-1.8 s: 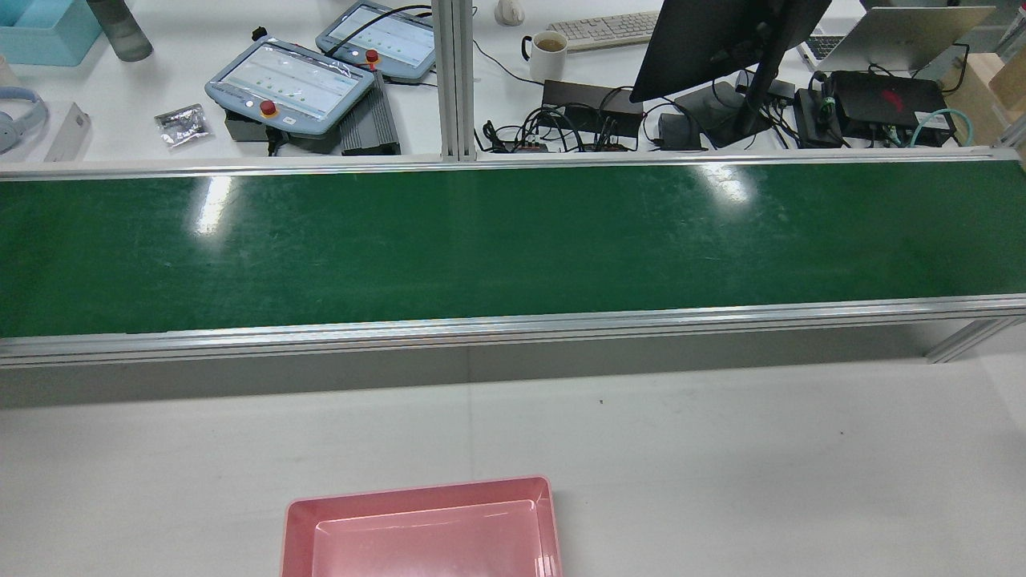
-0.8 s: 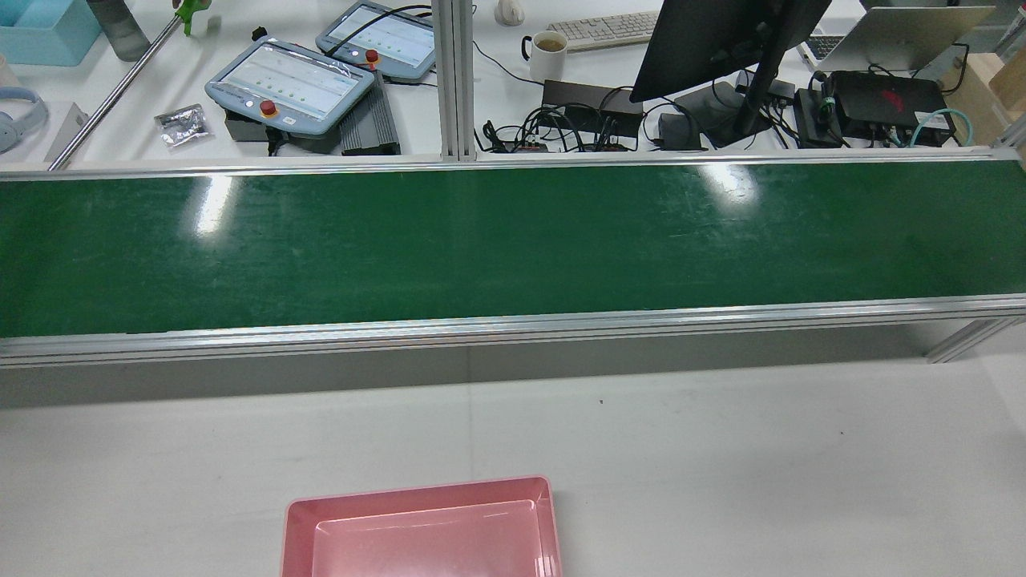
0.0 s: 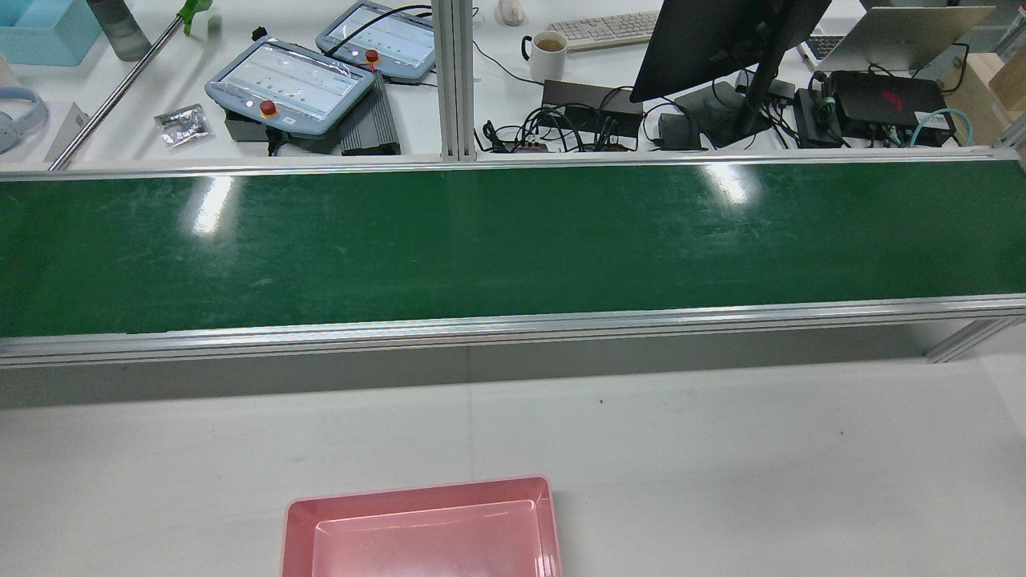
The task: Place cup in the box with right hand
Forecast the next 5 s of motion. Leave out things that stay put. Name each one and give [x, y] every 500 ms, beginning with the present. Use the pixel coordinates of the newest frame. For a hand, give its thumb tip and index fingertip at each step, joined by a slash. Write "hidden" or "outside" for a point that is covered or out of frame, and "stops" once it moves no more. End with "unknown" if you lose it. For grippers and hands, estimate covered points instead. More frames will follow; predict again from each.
light blue plastic cup: hidden hidden hidden hidden [0, 224] [7, 218] [24, 214] [52, 213] [80, 212] [109, 212] [138, 210]

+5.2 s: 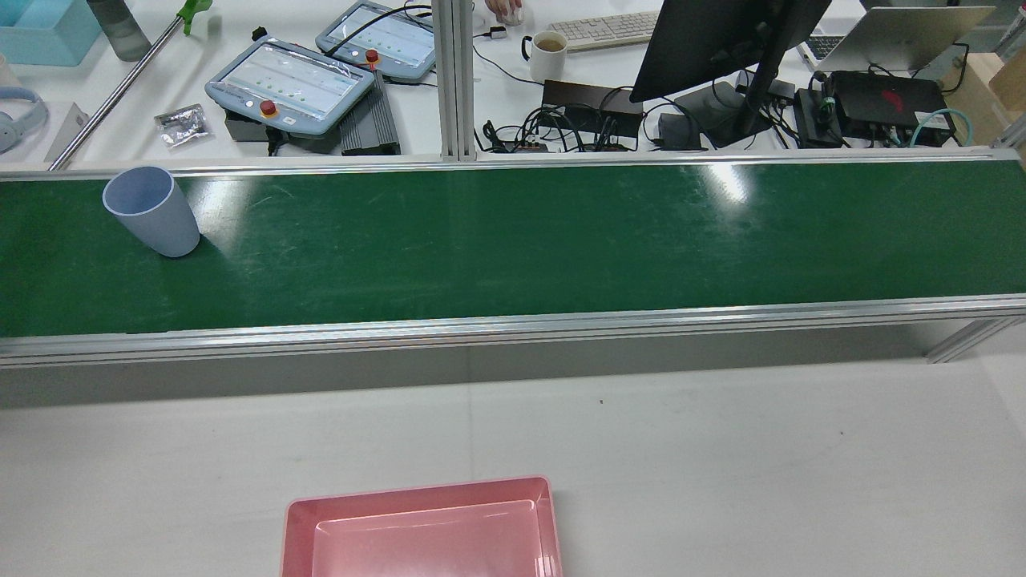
light blue plastic cup: [151, 210] [184, 208] [215, 208] [245, 207] [276, 206] [304, 205] [333, 204] [363, 203] [393, 202] [422, 202] [452, 201]
five-fingered robot hand: outside outside [890, 139]/[840, 63] [754, 151]/[730, 81] [642, 148]/[639, 96] [611, 163]/[613, 117] [638, 191]/[634, 137] [665, 214]/[655, 152] [680, 198]/[667, 141] [656, 190]/[646, 137] [648, 196]/[639, 146]

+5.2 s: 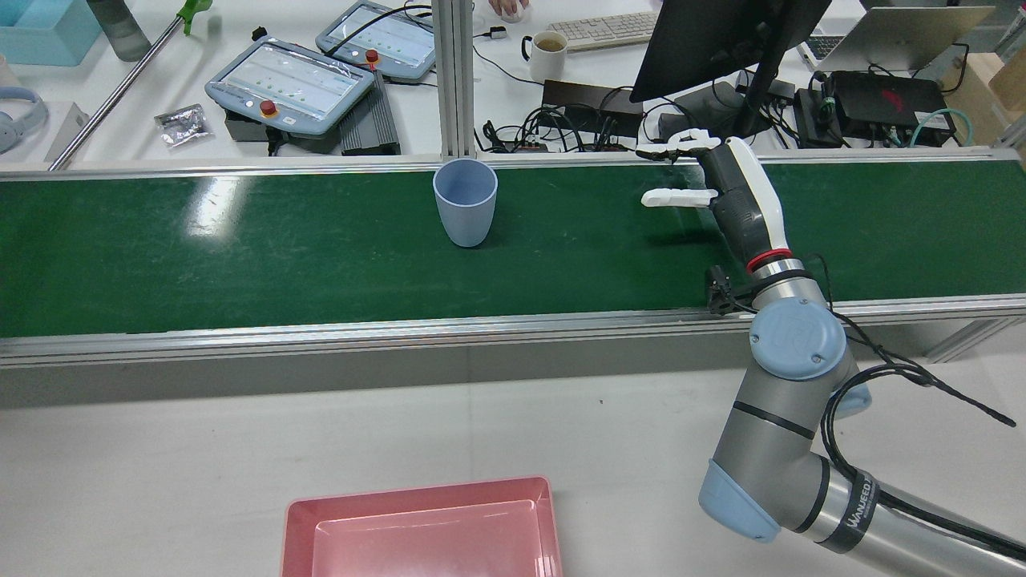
light blue plastic cup: [465, 200] [493, 200] [521, 199] [550, 198] [578, 197] [606, 196] [629, 195] [650, 194] [665, 193] [679, 184] [671, 156]
five-fingered robot hand: [644, 199]/[636, 151] [639, 209]/[632, 158] [633, 220]/[627, 165] [631, 225]/[625, 170] [633, 224]/[627, 170] [633, 224]/[627, 170] [634, 224]/[629, 169] [636, 223]/[632, 169] [637, 218]/[638, 166] [643, 203]/[645, 155] [625, 191]/[612, 121]

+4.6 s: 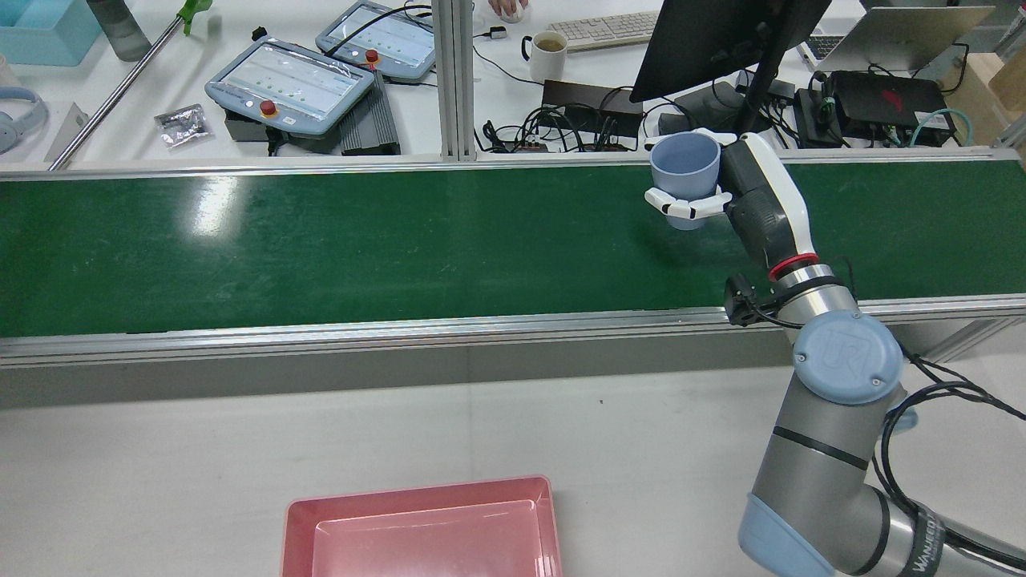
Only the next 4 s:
light blue plastic cup: [685, 175] [661, 160] [549, 338] [477, 462] [475, 489] [468, 541] hidden hidden hidden
five-fingered robot hand: [648, 194]/[648, 146] [614, 201]/[597, 123] [518, 394]/[480, 311] [453, 519]/[420, 436] [458, 552]/[421, 458] [465, 547]/[419, 469] [525, 503]/[463, 420] [685, 385]/[614, 267] [874, 197]/[818, 117]
human hand: [527, 3]/[519, 13] [526, 4]/[516, 15] [504, 16]/[490, 24] [507, 29]/[494, 41] stops

